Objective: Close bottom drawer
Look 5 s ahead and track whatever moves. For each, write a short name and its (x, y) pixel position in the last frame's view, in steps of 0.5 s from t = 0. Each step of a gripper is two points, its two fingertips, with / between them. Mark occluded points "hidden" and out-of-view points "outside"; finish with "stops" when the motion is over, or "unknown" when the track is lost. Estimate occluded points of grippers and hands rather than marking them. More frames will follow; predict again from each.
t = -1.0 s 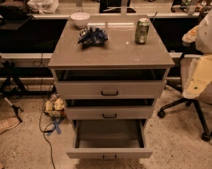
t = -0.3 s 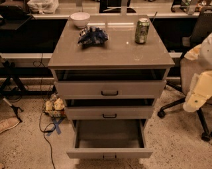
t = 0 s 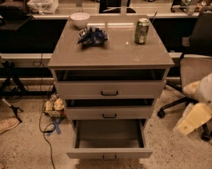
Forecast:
robot gripper with yellow fingers: (177, 133)/(183, 90) (169, 151)/(180, 115) (168, 152)/(179, 117) (162, 153)/(174, 125) (153, 156)/(166, 135) (143, 159)/(156, 146) (137, 162)/(148, 154) (139, 162)/(147, 156) (138, 162)/(146, 156) (138, 161)/(144, 157) (136, 158)/(141, 155)

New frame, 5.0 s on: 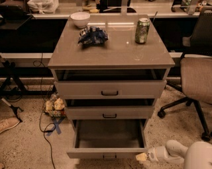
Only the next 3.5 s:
grey drawer with black handle: (110, 139) (110, 135) (109, 130) (109, 127) (109, 125) (109, 123) (109, 121) (109, 120)
robot gripper with yellow fingers: (136, 158)/(141, 155) (133, 154)/(138, 151) (130, 151)/(134, 148) (127, 147)/(131, 144) (124, 142)/(127, 139) (121, 137)/(124, 135) (119, 133)/(122, 131) (119, 132)/(121, 130)

